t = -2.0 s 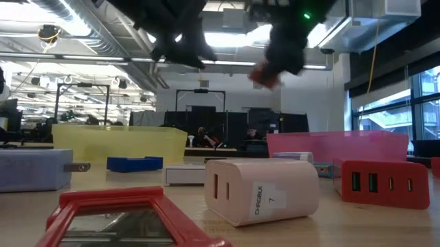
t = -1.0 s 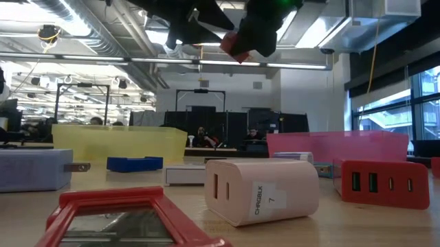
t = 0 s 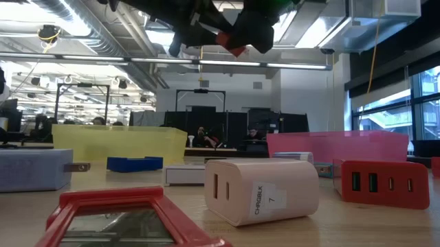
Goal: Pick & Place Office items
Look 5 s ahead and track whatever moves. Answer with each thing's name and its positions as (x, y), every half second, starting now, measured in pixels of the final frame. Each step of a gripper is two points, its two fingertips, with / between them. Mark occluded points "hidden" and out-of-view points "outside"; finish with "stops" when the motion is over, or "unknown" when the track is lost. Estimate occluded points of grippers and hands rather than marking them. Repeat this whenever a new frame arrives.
red-orange charger block: (231, 43) (216, 65) (191, 91) (151, 124) (139, 145) stops
red wall charger with prongs: (439, 167) (439, 167) (439, 167) (439, 167) (439, 167) (439, 167) (439, 167) (439, 167) (439, 167) (431, 165) (333, 97)
robot's left gripper: (227, 41)/(233, 31) (222, 52)/(228, 44) (179, 99)/(186, 98) (142, 123)/(149, 122) (141, 139)/(151, 135) (153, 111)/(162, 103) (153, 92)/(162, 82) (153, 92)/(162, 82) (153, 93)/(162, 83) (153, 92)/(162, 83) (169, 71)/(176, 60)
robot's right gripper: (227, 47)/(232, 35) (219, 48)/(225, 35) (272, 63)/(275, 58) (341, 107)/(339, 100) (366, 125)/(364, 120) (416, 140)/(412, 136) outside outside outside outside (329, 96)/(326, 96)

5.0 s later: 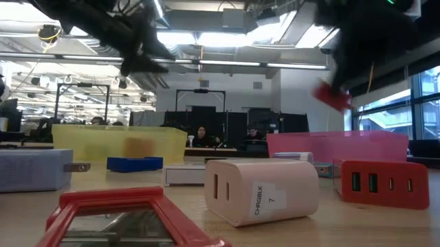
red wall charger with prongs: (333, 97) (252, 21) (236, 1) (231, 16) (224, 23) (225, 23) (225, 22) (192, 58) (159, 95) (130, 127) (126, 133)
robot's left gripper: (169, 71)/(176, 60) (189, 11)/outside outside (213, 10)/(205, 12) (228, 16)/(213, 10) (224, 22)/(213, 18) (223, 21)/(214, 18) (209, 74)/(210, 73) (147, 104)/(152, 108) (127, 123)/(132, 127) (122, 127)/(127, 131)
robot's right gripper: (329, 96)/(326, 96) (244, 10)/(245, 13) outside (236, 9)/(226, 39) (225, 6)/(215, 36) (226, 5)/(214, 35) (227, 0)/(212, 41) (270, 41)/(267, 64) (329, 92)/(331, 98) (373, 125)/(371, 126) (399, 121)/(393, 124)

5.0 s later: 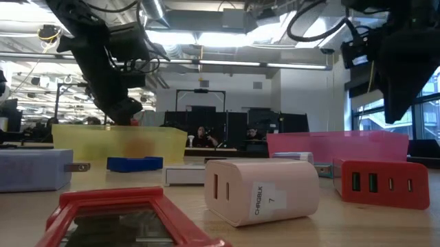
white flash drive: hidden hidden hidden hidden hidden hidden hidden (388, 92) (340, 89) hidden hidden
robot's left gripper: (122, 127)/(127, 131) (121, 130)/(127, 135) (131, 121)/(139, 126) (157, 95)/(165, 96) (170, 83)/(179, 82) (173, 79)/(182, 77) (174, 79)/(182, 77) stops
robot's right gripper: (397, 121)/(391, 124) outside/(420, 123) outside outside outside outside outside (397, 99)/(377, 96) (323, 89)/(320, 84) (307, 101)/(310, 98) (326, 136)/(331, 133)

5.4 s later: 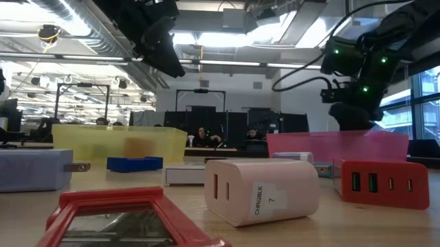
robot's left gripper: (177, 77)/(183, 76) (177, 77)/(183, 76) (177, 77)/(183, 76) (177, 77)/(183, 76) (177, 77)/(183, 76) (179, 80)/(184, 74) (179, 78)/(184, 71) (179, 77)/(183, 70) (179, 76)/(184, 71) (178, 76)/(184, 71) (194, 60)/(198, 56)
robot's right gripper: (339, 151)/(345, 148) (342, 156)/(348, 154) (339, 155)/(346, 153) (333, 129)/(341, 128) (357, 114)/(357, 121) (438, 96)/(418, 113) outside outside outside outside outside

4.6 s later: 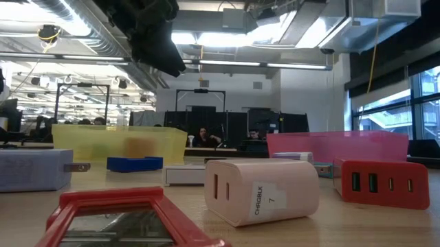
pale lilac charger block: hidden (384, 84) (297, 36) (239, 4) hidden hidden hidden hidden hidden hidden (189, 91)
robot's left gripper: (179, 76)/(185, 71) (197, 57)/(200, 53) (204, 42)/(204, 42) (201, 35)/(207, 38) (209, 2)/(219, 11) outside outside outside outside outside (181, 50)/(187, 56)
robot's right gripper: outside (426, 110)/(395, 109) (253, 41)/(253, 40) (226, 9)/(226, 17) outside outside outside outside outside outside/(227, 10) (227, 46)/(229, 66)

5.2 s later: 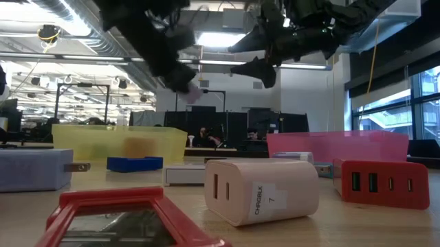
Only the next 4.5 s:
pale lilac charger block: (189, 91) (138, 141) hidden hidden hidden hidden hidden hidden hidden hidden
teal flash drive: (319, 169) (319, 169) (319, 169) (319, 169) (319, 169) (319, 169) (319, 169) (319, 169) (316, 143) (310, 100)
robot's left gripper: (182, 88)/(187, 93) (139, 129)/(142, 133) (132, 132)/(136, 138) (150, 114)/(155, 119) (159, 107)/(164, 110) (159, 107)/(164, 110) (159, 107)/(165, 109) (159, 105)/(164, 107) stops
robot's right gripper: (228, 51)/(230, 70) (228, 53)/(231, 72) (228, 53)/(231, 72) (230, 51)/(232, 71) (301, 121)/(294, 131) (305, 122)/(314, 135) (314, 147)/(323, 154) (315, 180)/(319, 174) (327, 181)/(324, 176) (318, 109)/(317, 110)

